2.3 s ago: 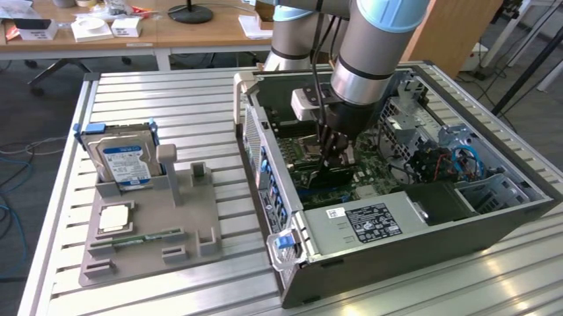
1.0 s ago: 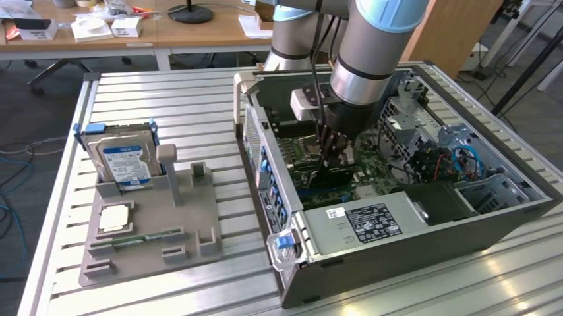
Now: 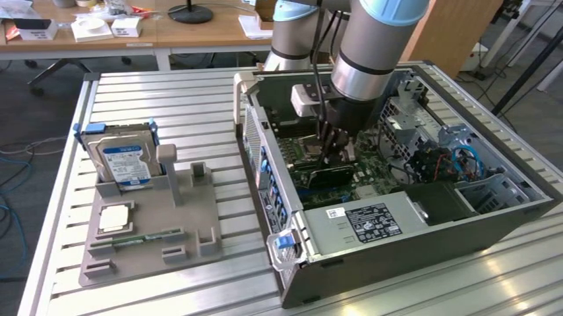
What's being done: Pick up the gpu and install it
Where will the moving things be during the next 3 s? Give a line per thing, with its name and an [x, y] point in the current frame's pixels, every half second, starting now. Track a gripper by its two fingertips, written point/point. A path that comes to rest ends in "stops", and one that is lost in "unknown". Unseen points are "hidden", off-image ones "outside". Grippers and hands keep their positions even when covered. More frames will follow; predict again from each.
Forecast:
gripper: [324, 167]/[324, 167] [325, 163]/[326, 163] [327, 158]/[327, 158] [329, 151]/[329, 151] [331, 143]/[331, 143] [334, 136]/[334, 136] [336, 130]/[336, 130]

